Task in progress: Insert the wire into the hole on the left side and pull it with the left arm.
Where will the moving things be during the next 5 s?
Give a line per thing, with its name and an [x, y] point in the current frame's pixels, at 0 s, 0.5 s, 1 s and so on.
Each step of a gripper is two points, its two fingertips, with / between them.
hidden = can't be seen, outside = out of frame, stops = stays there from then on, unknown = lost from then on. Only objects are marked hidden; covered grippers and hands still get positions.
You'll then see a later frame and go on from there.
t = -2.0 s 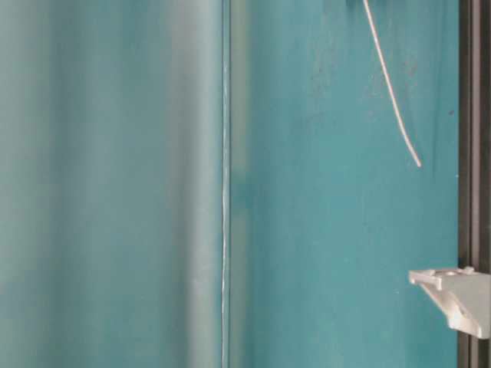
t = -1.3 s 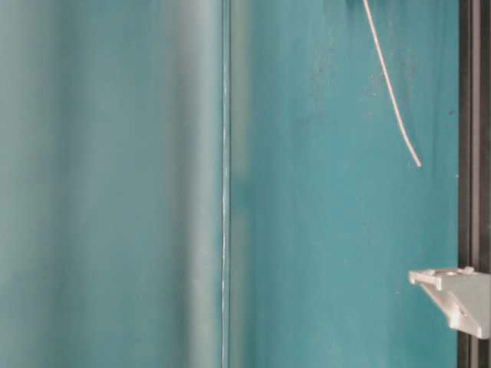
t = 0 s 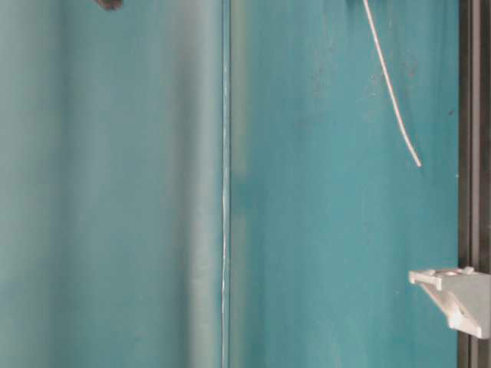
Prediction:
white wire: [389, 84] [389, 84] [389, 84] [389, 84] [389, 84] [389, 84] [389, 84] [389, 84] [328, 84] [258, 74] [232, 59]
right gripper: [110, 8]/[120, 3] [187, 39]/[204, 24] [247, 62]/[269, 42] [295, 81]/[320, 63] [330, 90]/[356, 73] [351, 89]/[371, 77] [373, 89]/[385, 80] [386, 89]/[394, 83] [324, 82]/[332, 76] [251, 58]/[260, 51] [223, 29]/[231, 21]
left gripper: outside outside outside outside outside outside outside [183, 366]/[192, 366] [182, 366]/[191, 366] [176, 362]/[187, 364] [172, 359]/[183, 362]

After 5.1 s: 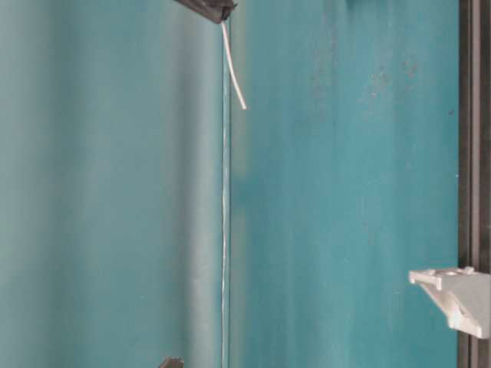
white wire: [229, 55] [215, 52] [271, 68] [353, 94] [422, 114] [447, 124] [458, 129] [455, 130] [454, 136] [455, 142] [458, 150]
right gripper: [219, 22]/[228, 15] [210, 10]/[218, 7] [270, 28]/[280, 22] [351, 68]/[363, 63] [419, 104]/[432, 99] [444, 114]/[458, 110] [454, 120]/[469, 116] [450, 123]/[465, 120] [448, 129]/[463, 126] [450, 137]/[464, 134] [453, 145]/[468, 142]
left gripper: [171, 358]/[183, 362] [170, 366]/[180, 366] [228, 354]/[250, 366] [278, 347]/[323, 366] [336, 333]/[388, 366] [374, 320]/[426, 365] [377, 323]/[430, 366] stops

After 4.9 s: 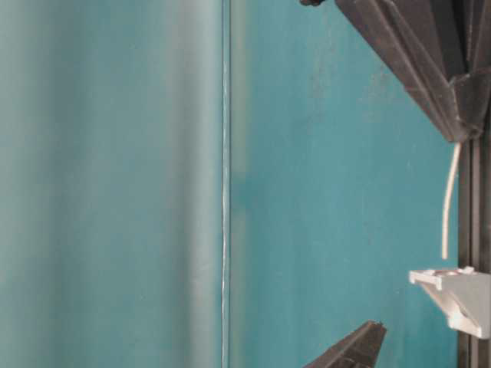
white wire: [457, 147] [460, 159] [460, 173] [457, 188] [458, 201] stops
right gripper: [453, 142]/[467, 139] [454, 157]/[469, 153] [453, 189]/[466, 186] [447, 220]/[460, 217] [447, 245]/[461, 242] [445, 253]/[459, 251] [445, 253]/[459, 251] [445, 253]/[459, 251] [445, 253]/[459, 251] [445, 253]/[459, 251] [426, 241]/[480, 260]
left gripper: [379, 324]/[431, 366] [379, 324]/[431, 366] [379, 323]/[431, 366] [378, 320]/[430, 366] [387, 318]/[440, 363] [399, 315]/[451, 359] [408, 315]/[456, 360] [413, 313]/[457, 361] [433, 335]/[457, 353] [443, 346]/[457, 348] [438, 341]/[449, 344]

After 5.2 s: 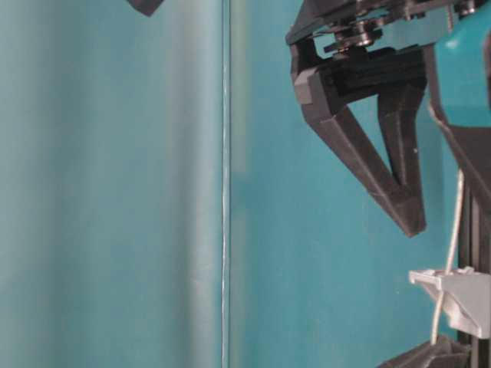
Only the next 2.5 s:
white wire: [459, 201] [456, 230] [460, 251] [461, 262] [459, 266] [456, 271]
right gripper: [416, 234]/[489, 265] [410, 225]/[489, 251] [414, 223]/[489, 247] [414, 222]/[489, 247] [413, 222]/[489, 248] [397, 218]/[482, 243]

